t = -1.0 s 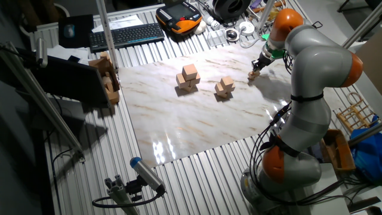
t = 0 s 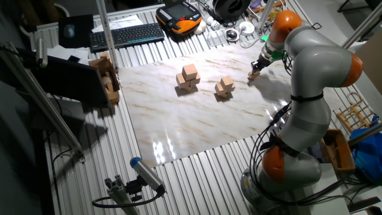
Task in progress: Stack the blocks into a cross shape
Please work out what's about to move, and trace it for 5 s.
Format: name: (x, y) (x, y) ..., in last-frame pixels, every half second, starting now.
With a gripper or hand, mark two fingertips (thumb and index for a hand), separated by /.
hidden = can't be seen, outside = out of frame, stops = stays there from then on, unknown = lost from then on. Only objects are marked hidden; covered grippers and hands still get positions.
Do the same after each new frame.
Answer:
gripper: (252, 71)/(257, 70) (252, 71)/(257, 70) (252, 71)/(257, 70) (252, 71)/(257, 70) (252, 71)/(257, 70) (252, 71)/(257, 70) (252, 71)/(257, 70) (251, 71)/(258, 69) (251, 68)/(257, 66) (249, 66)/(251, 66) (246, 65)/(246, 65)

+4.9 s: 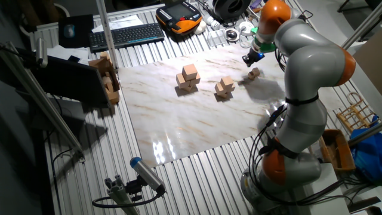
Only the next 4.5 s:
human hand: outside outside outside outside outside outside (135, 4)/(132, 8) (132, 13)/(131, 19) (144, 20)/(144, 27) (152, 20)/(151, 29)
gripper: (247, 65)/(247, 65) (243, 65)/(243, 65) (243, 65)/(243, 65) (243, 65)/(243, 65) (237, 67)/(237, 67) (231, 67)/(231, 67) (233, 67)/(233, 67) stops

